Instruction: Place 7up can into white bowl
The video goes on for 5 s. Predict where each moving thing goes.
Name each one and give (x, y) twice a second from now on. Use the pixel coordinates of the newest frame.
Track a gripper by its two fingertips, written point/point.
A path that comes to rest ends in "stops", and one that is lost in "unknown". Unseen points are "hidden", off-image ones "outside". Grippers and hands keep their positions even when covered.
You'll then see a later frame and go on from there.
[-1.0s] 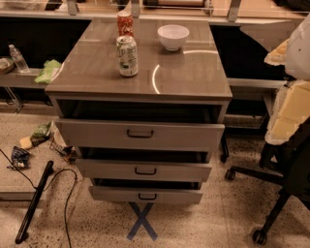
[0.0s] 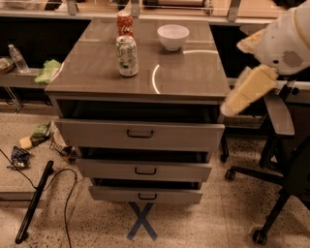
green and white 7up can: (127, 56) (127, 56) (127, 56) (127, 56) (128, 56) (128, 55) (128, 54) (139, 40) (150, 27) (152, 24) (158, 14)
robot gripper: (226, 111)/(239, 46) (190, 87)/(214, 31) (154, 64)/(186, 19) (133, 62)/(165, 19) (124, 61)/(151, 25) (120, 59)/(139, 35) (116, 58)/(128, 45) (128, 45)/(139, 32) (139, 32)/(150, 20) (141, 29)/(152, 17) (147, 18)/(157, 7)

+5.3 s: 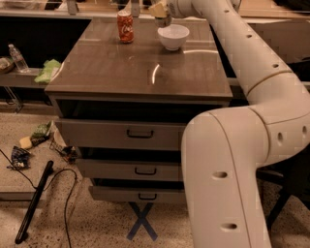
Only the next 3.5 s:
green and white 7up can: (161, 7) (172, 8) (178, 11) (176, 15) (176, 22) (176, 28) stops
robot gripper: (150, 10)/(161, 1) (161, 11)/(172, 1) (167, 14)/(178, 4) (165, 17)/(176, 8) (159, 19)/(178, 7) (155, 20)/(180, 4) outside outside

